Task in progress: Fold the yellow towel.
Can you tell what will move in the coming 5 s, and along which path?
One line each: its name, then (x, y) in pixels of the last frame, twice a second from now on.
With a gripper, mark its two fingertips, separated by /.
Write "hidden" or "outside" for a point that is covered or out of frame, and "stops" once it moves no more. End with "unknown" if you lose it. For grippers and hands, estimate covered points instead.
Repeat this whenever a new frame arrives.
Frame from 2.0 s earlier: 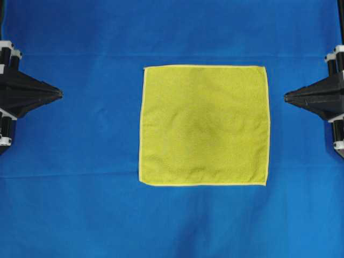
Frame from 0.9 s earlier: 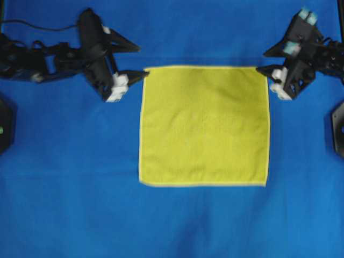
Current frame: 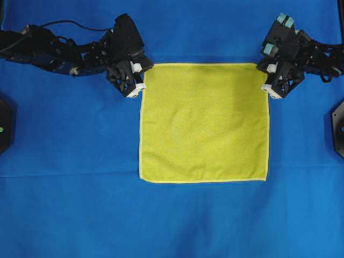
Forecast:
yellow towel: (205, 123) (205, 119) (206, 125) (206, 139) (205, 146) (205, 147) (205, 147) (204, 147) (204, 147) stops
robot's left gripper: (150, 64)/(152, 68) (150, 62)/(151, 66) (150, 61)/(151, 65) (146, 120)/(146, 124) (143, 157)/(142, 161) (147, 157)/(146, 162) (148, 142)/(144, 176) (149, 109)/(150, 140) (149, 105)/(152, 132) (148, 118)/(148, 124) (145, 119)/(146, 124)
robot's right gripper: (258, 71)/(263, 63) (259, 64)/(264, 55) (262, 64)/(267, 55) (269, 111)/(272, 102) (265, 146)/(267, 136) (262, 152)/(264, 142) (262, 169)/(264, 139) (259, 135)/(267, 107) (260, 132)/(269, 107) (263, 124)/(266, 115) (262, 121)/(265, 112)

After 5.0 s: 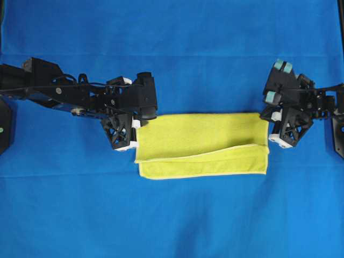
yellow towel: (203, 145) (211, 123) (222, 111) (227, 105) (230, 103) (265, 105) (251, 110) (218, 111) (213, 111) (210, 111) (205, 111)
robot's left gripper: (145, 119)/(146, 124) (150, 115)/(150, 120) (158, 129)/(158, 135) (206, 160)/(205, 166) (233, 164)/(232, 171) (277, 170)/(276, 176) (259, 170)/(259, 175) (202, 167)/(202, 173) (198, 163)/(198, 177) (180, 144)/(180, 170) (148, 114)/(149, 142)
robot's right gripper: (262, 121)/(265, 112) (272, 106)/(276, 96) (273, 86)/(278, 77) (254, 34)/(261, 25) (231, 19)/(238, 10) (269, 23)/(276, 14) (249, 35)/(255, 26) (201, 41)/(206, 33) (202, 43)/(207, 35) (199, 51)/(214, 26) (230, 59)/(244, 29)

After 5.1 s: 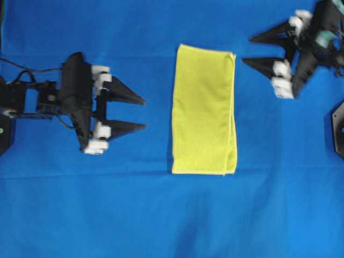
yellow towel: (204, 111) (204, 111) (204, 111) (204, 111) (204, 111) (205, 107) (205, 104) (206, 105) (205, 123) (205, 134) (205, 134)
robot's left gripper: (143, 100)/(144, 128) (137, 84)/(139, 112) (148, 63)/(153, 90) (176, 40)/(185, 62) (177, 39)/(186, 55) (184, 50)/(186, 54) (185, 42)/(187, 46) (184, 45)/(185, 50) (178, 103)/(178, 107) (178, 146)/(177, 151) (181, 147)/(180, 154)
robot's right gripper: (241, 67)/(252, 36) (257, 86)/(265, 55) (248, 71)/(260, 42) (229, 68)/(243, 43) (227, 66)/(241, 44) (229, 63)/(234, 54) (230, 56)/(236, 47) (231, 54)/(237, 44) (229, 102)/(233, 92) (230, 142)/(232, 131) (229, 150)/(230, 138)

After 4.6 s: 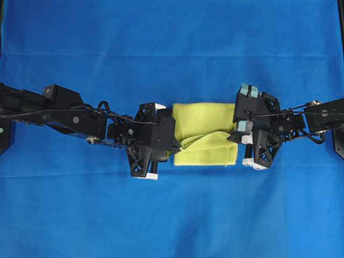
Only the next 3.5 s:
robot's left gripper: (179, 146)/(179, 151) (182, 143)/(180, 159) (178, 150)/(174, 175) (139, 141)/(132, 169) (85, 116)/(79, 145) (62, 104)/(59, 131) stops
robot's right gripper: (230, 143)/(232, 132) (228, 154)/(230, 138) (234, 175)/(233, 144) (259, 159)/(256, 123) (289, 116)/(292, 82) (288, 117)/(291, 86) stops

